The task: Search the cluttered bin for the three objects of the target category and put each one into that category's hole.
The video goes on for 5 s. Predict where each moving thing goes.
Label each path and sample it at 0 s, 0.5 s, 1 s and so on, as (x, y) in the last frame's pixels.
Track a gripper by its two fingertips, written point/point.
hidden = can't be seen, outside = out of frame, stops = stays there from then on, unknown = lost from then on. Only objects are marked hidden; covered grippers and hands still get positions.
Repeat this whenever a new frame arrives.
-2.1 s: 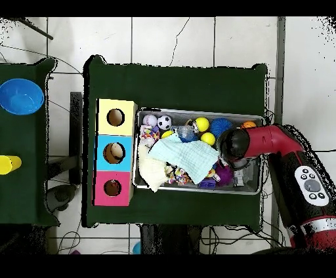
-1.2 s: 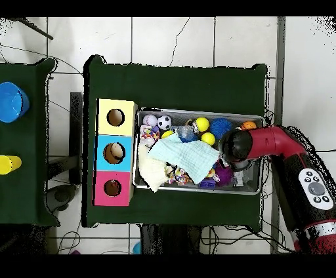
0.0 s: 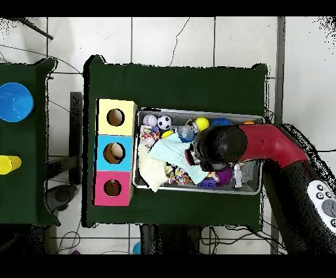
gripper: (196, 155)/(196, 155) (169, 157)/(169, 157) (143, 161)/(144, 161) (134, 174)/(134, 174) (134, 181)/(134, 181) (129, 188)/(129, 187) (120, 194)/(120, 194) (110, 192)/(111, 192) (112, 190)/(112, 190) (118, 191)/(118, 190) (117, 192)/(123, 189)

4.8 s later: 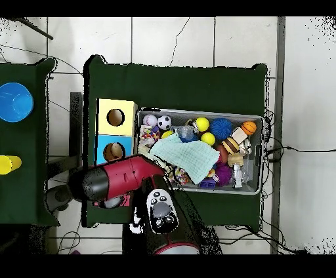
gripper: (119, 191)/(119, 190) (115, 193)/(125, 188) (115, 192)/(124, 187) (115, 192)/(125, 186) (116, 197)/(127, 193) (116, 203)/(127, 199) (118, 202)/(129, 198) (135, 196)/(146, 191) (164, 183)/(174, 179) (178, 168)/(188, 165) (171, 154)/(180, 151)

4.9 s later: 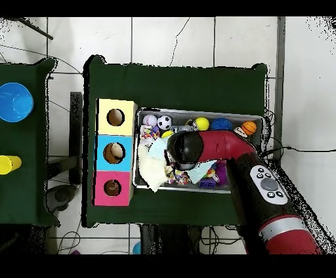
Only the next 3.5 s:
light blue cloth: (184, 156) (180, 155) (177, 155) (176, 153) (176, 153) (185, 160) (200, 172) (211, 178)
gripper: (173, 157)/(182, 154) (168, 151)/(177, 148) (166, 152)/(174, 149) (170, 151)/(170, 151) (173, 153)/(173, 153) (187, 164)/(187, 164) (211, 176)/(211, 176) (226, 176)/(226, 176)

